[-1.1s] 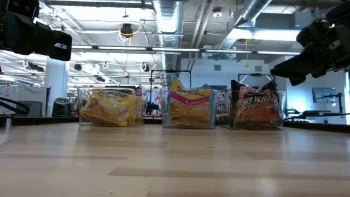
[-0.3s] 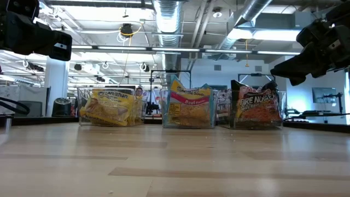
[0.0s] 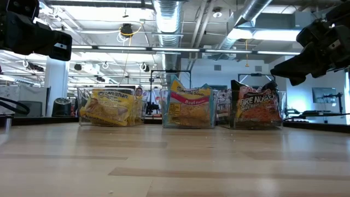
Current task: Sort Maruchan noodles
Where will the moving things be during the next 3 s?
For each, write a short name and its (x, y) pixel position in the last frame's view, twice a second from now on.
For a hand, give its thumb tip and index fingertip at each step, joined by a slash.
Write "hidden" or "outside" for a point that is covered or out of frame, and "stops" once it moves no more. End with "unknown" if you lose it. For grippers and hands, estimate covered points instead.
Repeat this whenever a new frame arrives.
hand on the left: outside outside outside outside (45, 113)/(44, 116) (43, 114)/(40, 117) (52, 104)/(50, 107)
hand on the right: outside outside outside (71, 84)/(72, 82) (71, 79)/(73, 77) (72, 76)/(74, 73) outside

